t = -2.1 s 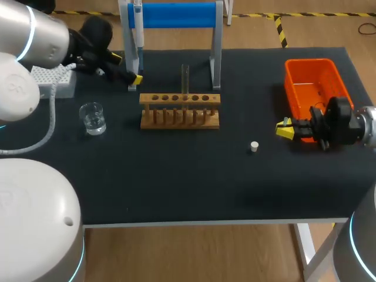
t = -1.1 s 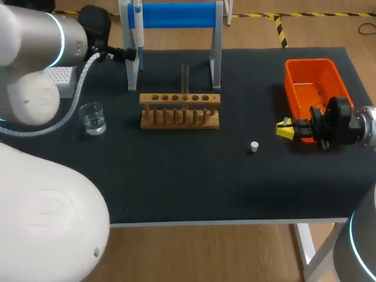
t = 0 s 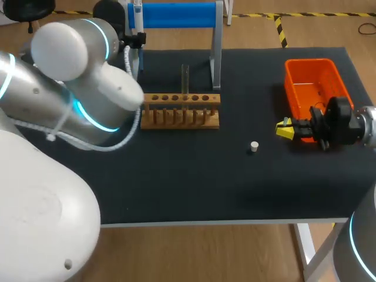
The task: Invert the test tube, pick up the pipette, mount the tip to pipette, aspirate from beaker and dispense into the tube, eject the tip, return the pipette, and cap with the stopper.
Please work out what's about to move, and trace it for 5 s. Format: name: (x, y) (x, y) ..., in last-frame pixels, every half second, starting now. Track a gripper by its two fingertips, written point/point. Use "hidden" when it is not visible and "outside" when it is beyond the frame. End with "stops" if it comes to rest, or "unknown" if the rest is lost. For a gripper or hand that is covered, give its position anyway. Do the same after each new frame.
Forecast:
robot's left gripper: (111, 30)/(140, 34) (119, 27)/(143, 30) (125, 24)/(144, 26) (128, 20)/(145, 21) (131, 17)/(146, 19) (132, 15)/(146, 16) (132, 14)/(146, 16) (132, 15)/(145, 16) (132, 15)/(146, 16) (135, 16)/(143, 16) (135, 11)/(142, 11)

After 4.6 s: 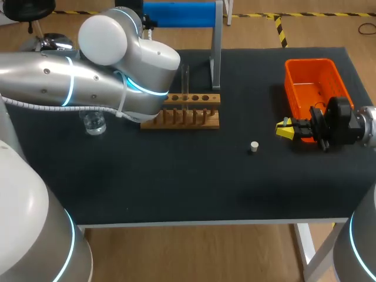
white and blue pipette: hidden hidden (144, 22) (139, 25) (140, 26) (141, 28) (147, 32) (153, 36) (152, 36) (178, 38) (206, 37)
robot's left gripper: (135, 16)/(143, 16) (134, 7)/(142, 8) (137, 1)/(145, 2) (136, 5)/(144, 7) (130, 9)/(136, 11) (134, 9)/(140, 11) (148, 15)/(153, 19) (157, 18)/(161, 23) (157, 18)/(160, 23) (185, 20)/(186, 26) (216, 16)/(217, 23)

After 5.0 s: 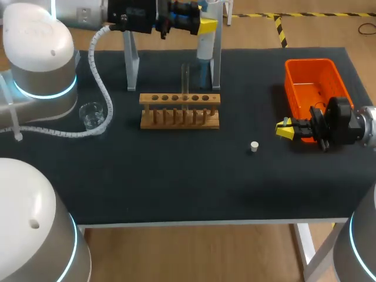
white and blue pipette: (206, 37) (211, 40) (216, 41) (217, 40) stops
translucent blue pipette tip: (284, 126) (284, 126) (284, 126) (284, 126) (284, 126) (284, 126) (284, 126) (284, 126) (282, 126) (276, 124) (257, 120)
robot's left gripper: (216, 16)/(217, 23) (223, 21)/(224, 28) (225, 21)/(226, 28) (227, 19)/(228, 26) (227, 18)/(228, 25) stops
robot's right gripper: (275, 130)/(274, 129) (275, 130)/(274, 129) (275, 130)/(274, 129) (275, 130)/(274, 129) (275, 130)/(274, 129) (275, 130)/(274, 129) (275, 130)/(274, 129) (275, 130)/(274, 129) (275, 130)/(274, 129) (273, 130)/(272, 129) (248, 123)/(248, 122)

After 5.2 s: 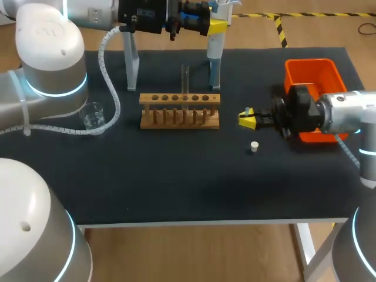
translucent blue pipette tip: (246, 117) (227, 114) (219, 110) (214, 107) (211, 104) (210, 101) (209, 99) (210, 97) stops
robot's right gripper: (238, 121)/(237, 119) (218, 118)/(218, 117) (209, 113)/(208, 111) (206, 110)/(205, 108) (203, 108)/(202, 106) (201, 106)/(200, 104) (201, 102)/(200, 101) (201, 101)/(200, 99) stops

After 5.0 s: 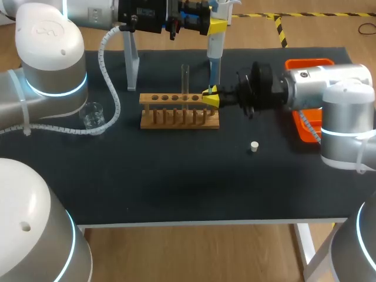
robot's right gripper: (201, 99)/(200, 97) (201, 98)/(201, 97) (202, 99)/(202, 97) (200, 99)/(200, 97) (199, 97)/(198, 96) (197, 97)/(197, 95) (198, 93)/(198, 91) (201, 95)/(200, 89) (223, 120)/(217, 95) (256, 137)/(249, 110) (259, 139)/(252, 111)

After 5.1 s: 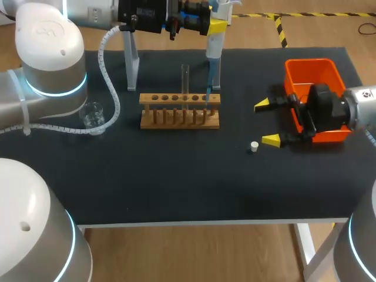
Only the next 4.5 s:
white and blue pipette: (216, 37) (172, 40) (128, 43) (99, 45) (91, 47) (82, 49) (77, 51) stops
translucent blue pipette tip: (207, 97) (171, 98) (134, 99) (109, 99) (101, 99) (94, 99) (90, 99) stops
robot's left gripper: (226, 16)/(227, 23) (194, 10)/(196, 16) (131, 18)/(134, 24) (92, 30)/(96, 36) (81, 33)/(85, 39) (80, 32)/(83, 38) (77, 33)/(81, 39) stops
robot's right gripper: (259, 139)/(252, 111) (259, 139)/(252, 111) (259, 139)/(252, 111) (259, 139)/(252, 111) (259, 139)/(252, 111) (259, 139)/(252, 111) (259, 139)/(252, 111) (259, 139)/(252, 111) (259, 139)/(252, 111) (244, 138)/(239, 111)

